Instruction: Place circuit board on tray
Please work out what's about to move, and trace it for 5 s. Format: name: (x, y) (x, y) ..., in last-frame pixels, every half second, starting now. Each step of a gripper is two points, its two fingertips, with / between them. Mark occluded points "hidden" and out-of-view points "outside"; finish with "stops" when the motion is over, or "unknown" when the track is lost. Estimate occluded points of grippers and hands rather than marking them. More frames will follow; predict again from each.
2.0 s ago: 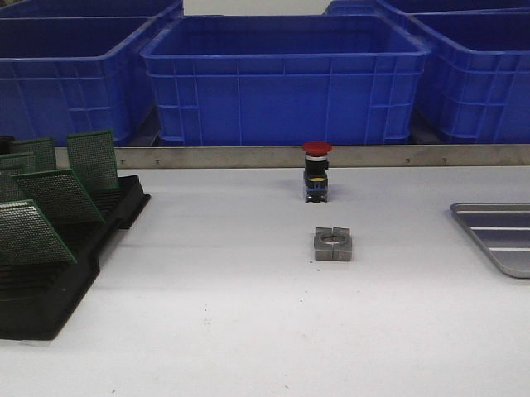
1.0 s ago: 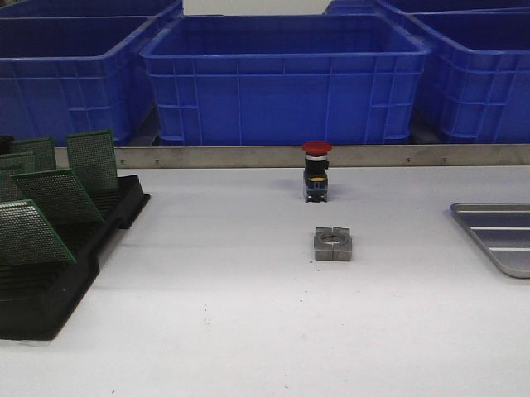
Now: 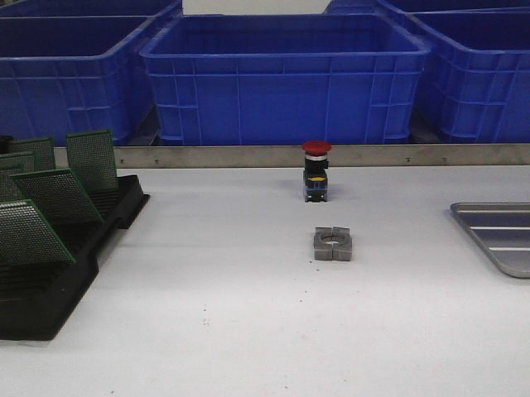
green perforated circuit board: (10, 183) (10, 183) (10, 183) hidden (33, 79) (188, 54) (209, 53) stops
robot's left gripper: outside outside outside outside (42, 62)/(42, 62) (201, 30)/(201, 30) (220, 28)/(220, 28) stops
robot's right gripper: outside outside outside outside outside outside outside outside (496, 70)/(518, 78) (291, 74)/(305, 69) (259, 60)/(259, 60)

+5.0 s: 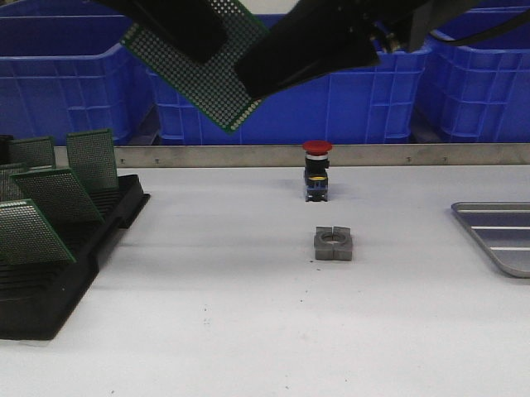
green perforated circuit board: (209, 51) (213, 82) (350, 134) (487, 187) (512, 215) (520, 238) (521, 242) stops
green perforated circuit board: (24, 233) (24, 233) (24, 233) (24, 233) (24, 233) (24, 233) (24, 233) (24, 233) (38, 218) (73, 178) (184, 127)
robot's left gripper: (221, 27)/(221, 27) (221, 24)/(226, 25) (222, 20)/(229, 23) (222, 20)/(229, 23) (222, 20)/(229, 23) (185, 43)/(183, 58) (47, 117)/(10, 155) (33, 205)/(5, 248) (29, 242)/(28, 246) (68, 185)/(68, 186) (222, 122)/(222, 122)
robot's right gripper: (258, 59)/(261, 59) (269, 90)/(269, 90) (426, 126)/(427, 127) (511, 194)/(512, 194) outside (528, 198)/outside outside outside outside outside (480, 149)/(507, 147)

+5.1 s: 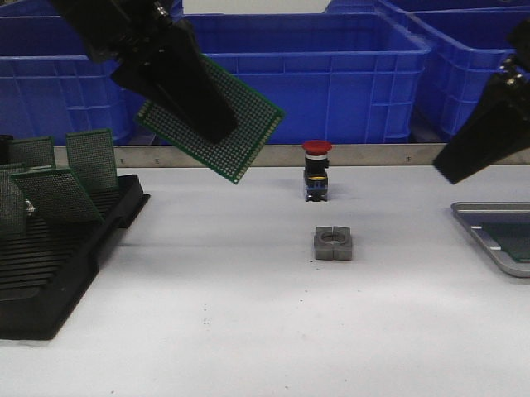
green perforated circuit board: (210, 117) (205, 121) (205, 122) (206, 121) (245, 143) (399, 159) (527, 149) hidden hidden hidden hidden
robot's left gripper: (230, 115)/(230, 115) (227, 120)/(227, 120) (226, 120)/(226, 120) (230, 116)/(230, 116) (239, 109)/(238, 108) (242, 104)/(243, 104) (242, 103)/(245, 103) (242, 103)/(245, 103) (230, 108)/(233, 107) (139, 6)/(139, 6) outside
robot's right gripper: (449, 154)/(466, 146) (309, 151)/(315, 133) (256, 118)/(270, 110) (263, 112)/(263, 112) (288, 140)/(289, 140) (438, 146)/(438, 146) outside outside outside outside outside

